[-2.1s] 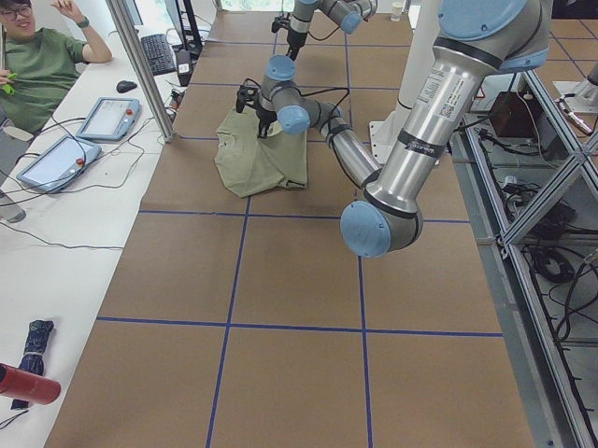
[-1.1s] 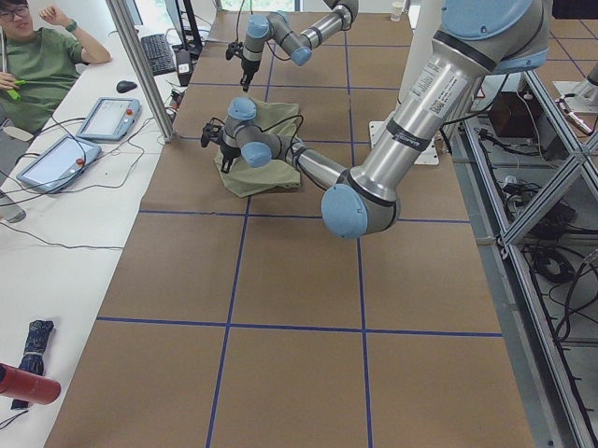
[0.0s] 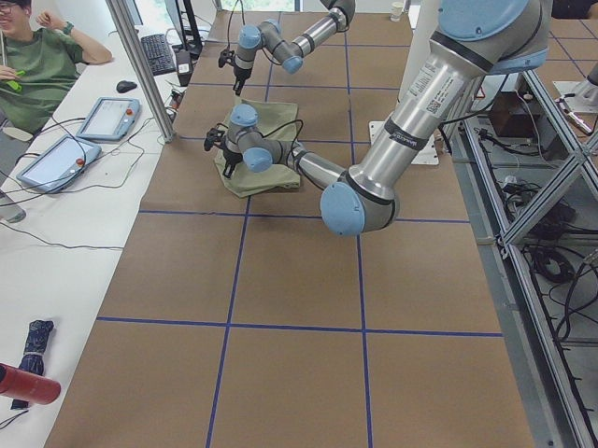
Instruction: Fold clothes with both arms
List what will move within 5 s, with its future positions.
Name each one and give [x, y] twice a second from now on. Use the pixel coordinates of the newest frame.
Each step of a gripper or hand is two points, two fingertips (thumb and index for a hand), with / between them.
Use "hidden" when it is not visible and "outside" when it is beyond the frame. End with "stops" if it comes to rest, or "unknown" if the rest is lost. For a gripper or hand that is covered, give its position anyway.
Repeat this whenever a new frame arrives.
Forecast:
olive green shirt: [259, 148] [259, 148] [259, 148] [259, 148] [259, 148] [259, 148] [259, 148] [259, 148] [259, 148] [255, 152] [247, 160]
green-handled grabber stick: [6, 58] [16, 53] [58, 50] [103, 47] [130, 45] stops
hand on the left: [17, 72]/[19, 77] [30, 59]/[38, 66] [60, 58]/[68, 65] [92, 59]/[100, 65] [109, 56]/[116, 61] [105, 48]/[112, 54] [101, 41]/[109, 47] [87, 36]/[95, 40] [73, 32]/[81, 32] [65, 30]/[73, 28] [64, 31]/[72, 29]
hand on the right: [44, 21]/[38, 18] [57, 33]/[54, 36] [65, 47]/[61, 51] [71, 61]/[67, 65] [78, 64]/[76, 68] [84, 53]/[87, 53] [91, 41]/[97, 39] [84, 53]/[86, 55] [75, 67]/[73, 72] [71, 75]/[65, 81] [71, 75]/[65, 81]
robot's left gripper: [228, 177]/[228, 176] [227, 178]/[228, 174] [232, 176]/[241, 159] [252, 178]/[260, 157] [280, 183]/[285, 162] [290, 188]/[293, 169] [291, 188]/[293, 175] [293, 186]/[294, 178] [294, 186]/[295, 181] [288, 185]/[288, 185] [243, 205]/[243, 205]
robot's right gripper: [237, 94]/[237, 93] [236, 95]/[237, 93] [231, 84]/[233, 75] [230, 65]/[230, 54] [233, 52]/[231, 42] stops

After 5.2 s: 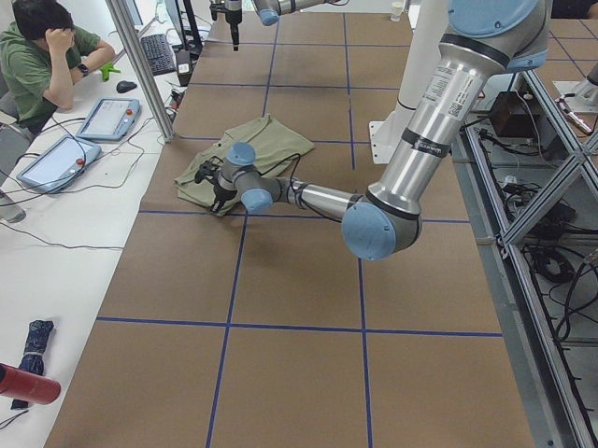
olive green shirt: [244, 163] [235, 169] [227, 174] [225, 175] [225, 175] [225, 175] [225, 175] [225, 175] [234, 170] [250, 160] [265, 149]
hand on the left: [64, 32]/[72, 29] [61, 32]/[70, 29] [59, 32]/[69, 28] [53, 32]/[56, 27] [46, 33]/[41, 26] [48, 37]/[48, 25] [51, 40]/[59, 23] [54, 42]/[65, 26] [56, 41]/[68, 33] [59, 40]/[72, 40] [61, 39]/[75, 47]
robot's left gripper: [214, 212]/[214, 211] [174, 211]/[174, 211] [170, 209]/[181, 197] [176, 209]/[190, 191] stops
robot's right gripper: [235, 50]/[233, 39] [235, 50]/[233, 40] [237, 81]/[242, 71] [250, 113]/[260, 104] [257, 125]/[265, 118] [256, 131]/[264, 124] [258, 133]/[264, 127] [259, 134]/[264, 130] [261, 133]/[262, 133] [265, 127]/[265, 126] [296, 107]/[296, 107]

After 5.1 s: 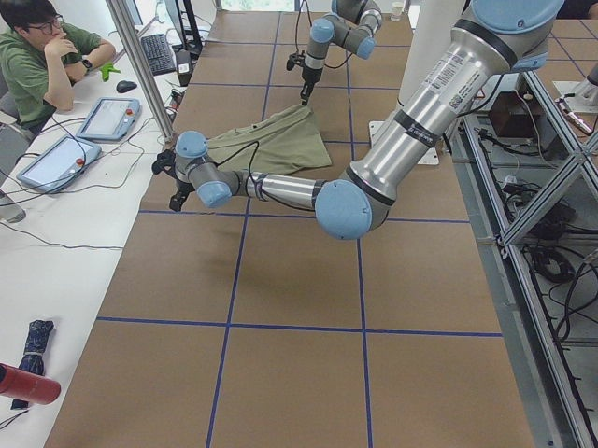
olive green shirt: [268, 147] [278, 145] stops
robot's right gripper: [302, 105]/[302, 104] [326, 106]/[326, 105] [329, 109]/[329, 106] [315, 112]/[314, 100] [310, 129]/[306, 114] [306, 132]/[303, 119] [305, 130]/[303, 120] [304, 120]/[302, 115] [305, 104]/[303, 100] [301, 110]/[298, 102] [303, 121]/[300, 114]

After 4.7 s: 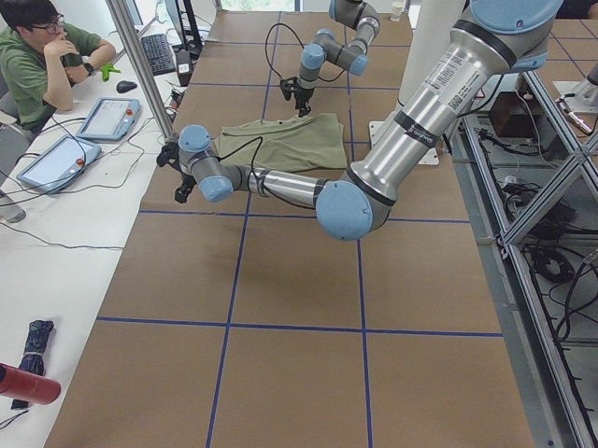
robot's right gripper: [300, 116]/[296, 108] [306, 122]/[303, 116] [306, 122]/[304, 118] [303, 115]/[303, 115] [307, 108]/[305, 104] [303, 111]/[297, 98] [307, 122]/[299, 109] [308, 123]/[301, 113] [304, 119]/[302, 117] [302, 116]/[302, 116] [305, 112]/[303, 108]

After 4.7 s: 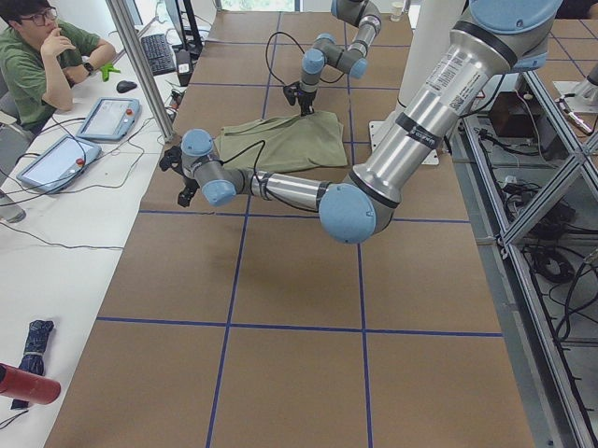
green-handled grabber stick: [130, 44] [130, 44] [130, 44] [130, 44] [130, 44] [130, 44] [130, 44] [107, 31] [74, 12] hidden hidden
hand on the left: [57, 31]/[74, 48] [61, 36]/[74, 51] [51, 38]/[62, 49] [39, 58]/[48, 68] [27, 84]/[34, 92] [18, 107]/[23, 114] [63, 77]/[70, 77] [72, 52]/[79, 55] [65, 29]/[71, 41] [83, 7]/[90, 14] outside
hand on the right: [68, 71]/[64, 79] [65, 69]/[62, 78] [90, 63]/[98, 62] [69, 64]/[78, 64] [35, 67]/[41, 70] [3, 70]/[7, 76] outside outside outside outside outside
robot's right gripper: [302, 114]/[302, 114] [306, 112]/[302, 104] [300, 111]/[293, 97] [287, 115]/[280, 100] [282, 121]/[277, 107] [283, 120]/[277, 105] [279, 115]/[274, 99] [267, 102]/[262, 86] [257, 106]/[253, 89] [256, 124]/[253, 108] [260, 128]/[256, 112]

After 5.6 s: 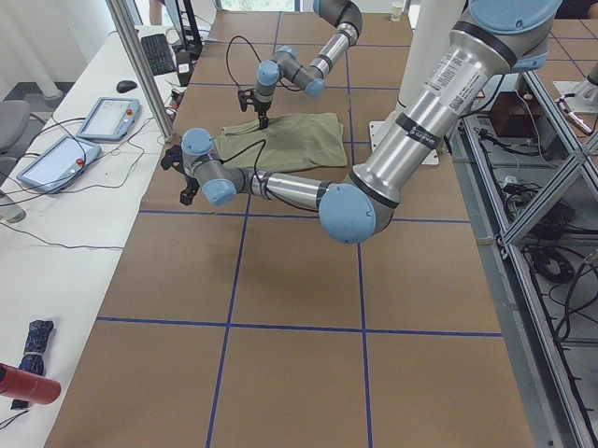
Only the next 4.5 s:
robot's left gripper: [189, 203]/[203, 184] [189, 202]/[203, 183] [190, 201]/[204, 182] [190, 193]/[203, 173] [192, 183]/[206, 163] [193, 182]/[207, 163] [200, 187]/[213, 168] [202, 187]/[215, 168] [204, 187]/[217, 168] [207, 188]/[220, 169]
robot's right gripper: [260, 127]/[256, 111] [254, 117]/[249, 100] [249, 105]/[246, 88] [239, 106]/[237, 90] [233, 114]/[233, 98] [234, 124]/[234, 106] [231, 129]/[232, 113] [228, 131]/[229, 118] [231, 135]/[232, 123] [231, 132]/[231, 125]

